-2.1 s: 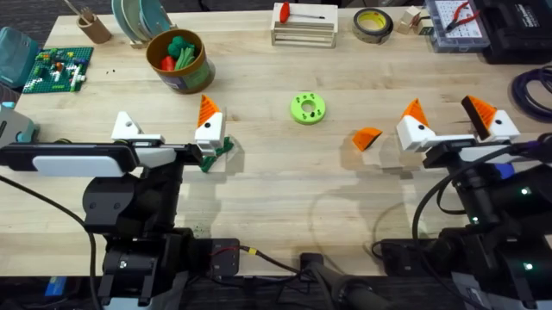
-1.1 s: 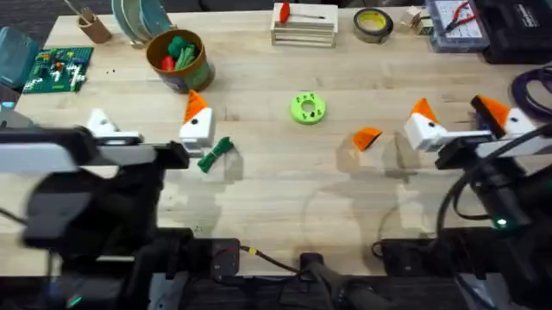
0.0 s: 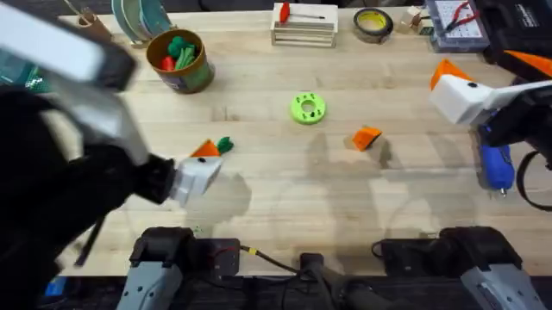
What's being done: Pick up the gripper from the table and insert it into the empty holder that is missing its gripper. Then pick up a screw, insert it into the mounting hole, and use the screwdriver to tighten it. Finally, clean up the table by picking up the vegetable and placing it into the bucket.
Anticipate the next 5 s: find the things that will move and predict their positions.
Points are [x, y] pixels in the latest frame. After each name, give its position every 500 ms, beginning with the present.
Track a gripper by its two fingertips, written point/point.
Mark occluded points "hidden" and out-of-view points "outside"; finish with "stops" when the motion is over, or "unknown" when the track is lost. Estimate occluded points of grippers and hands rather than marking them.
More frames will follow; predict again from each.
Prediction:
left gripper: [116, 105]/[210, 139] [179, 96]/[223, 146] [200, 108]/[229, 155] [164, 94]/[217, 133] [141, 86]/[217, 120] [146, 87]/[237, 123] [175, 89]/[259, 135] [181, 89]/[264, 136] [178, 79]/[263, 127] stops

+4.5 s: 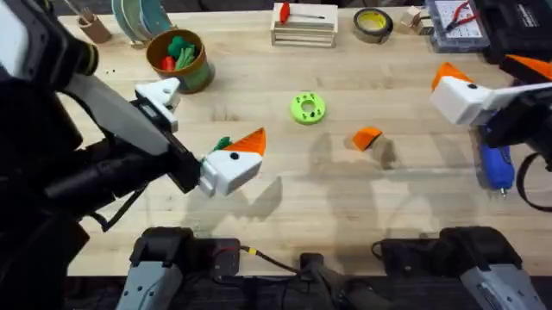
left gripper: [178, 79]/[263, 127] [177, 78]/[263, 126] [169, 62]/[262, 113] [155, 45]/[260, 100] [146, 60]/[255, 104] [142, 78]/[245, 98] [166, 97]/[250, 113] [172, 102]/[251, 118] stops

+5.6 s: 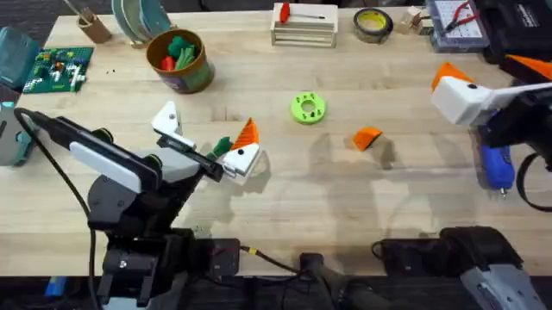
orange gripper finger: [367, 139] [367, 139] [367, 139] [367, 139] [367, 139] [367, 139] hidden hidden [366, 139] [369, 124] [390, 81]
left gripper: [172, 102]/[251, 118] [172, 102]/[251, 118] [172, 102]/[251, 118] [187, 102]/[263, 129] [228, 118]/[289, 172] [232, 121]/[291, 178] stops
right gripper: [446, 62]/[504, 57] [434, 67]/[486, 63] [405, 103]/[449, 102] [401, 96]/[443, 93] [394, 108]/[434, 102] [370, 134]/[404, 120] [358, 146]/[389, 128] [358, 146]/[383, 131] [362, 143]/[378, 133] [366, 127]/[379, 119] [391, 84]/[396, 73]

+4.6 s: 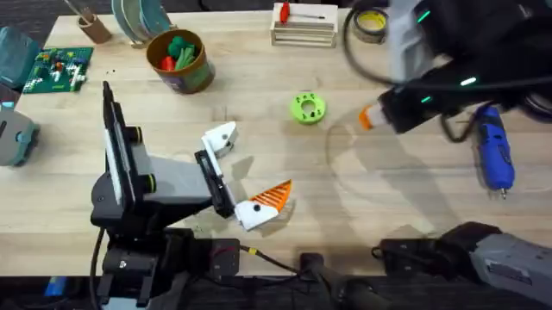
orange gripper finger: [371, 116] [394, 72] [314, 114] [284, 135] [265, 148] [262, 146] [257, 143] [250, 144] [243, 144] [237, 142] [232, 139]
left gripper: [234, 122]/[292, 180] [234, 122]/[292, 180] [235, 123]/[292, 179] [236, 125]/[292, 180] [236, 126]/[292, 181] [236, 126]/[292, 181] [235, 125]/[291, 179] [232, 122]/[289, 175] [230, 122]/[288, 172] stops
right gripper: [367, 119]/[380, 112] [397, 76]/[400, 64] [316, 119]/[313, 110] [291, 140]/[284, 129] [274, 153]/[264, 141] [270, 151]/[261, 139] [266, 148]/[257, 136] [259, 149]/[250, 137] [252, 149]/[243, 136] [245, 148]/[236, 135] [239, 143]/[230, 132]

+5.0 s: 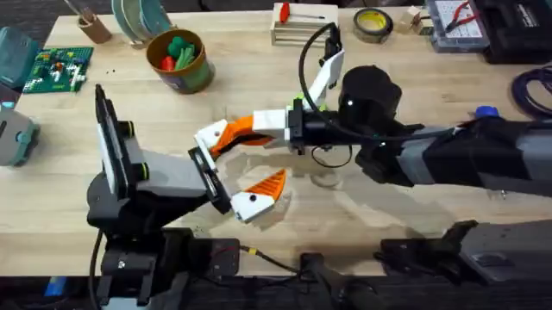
orange gripper finger: [232, 139] [231, 138] [228, 135] [231, 138] [248, 150] stops
left gripper: [225, 120]/[285, 169] [225, 120]/[285, 168] [219, 118]/[281, 162] [225, 120]/[285, 169] [244, 133]/[293, 197] [259, 140]/[294, 200] [275, 148]/[294, 202] [278, 150]/[294, 202] stops
right gripper: [239, 143]/[230, 132] [237, 140]/[228, 130] [233, 138]/[223, 127] [236, 140]/[228, 129] [246, 158]/[236, 148] [272, 119]/[265, 105] [298, 79]/[294, 61] [319, 49]/[304, 35] [321, 72]/[315, 61] [309, 104]/[311, 91] [302, 117]/[307, 105]

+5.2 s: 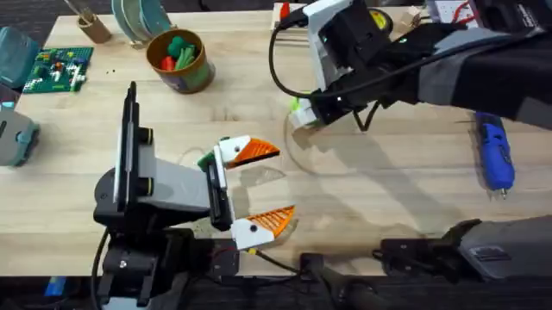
lime green ring-shaped screw holder: [308, 108] [308, 108] [308, 108] [308, 108] [308, 107] [308, 107] [309, 106] [311, 104] [315, 105] [320, 107] [321, 107]
right gripper: [302, 118]/[307, 107] [301, 116]/[306, 106] [301, 116]/[307, 107] [304, 116]/[309, 108] [305, 116]/[310, 109] [307, 116]/[311, 111] [309, 115]/[312, 111] [311, 113]/[314, 110] [316, 114]/[318, 110] [321, 111]/[323, 107] [321, 103]/[323, 100]

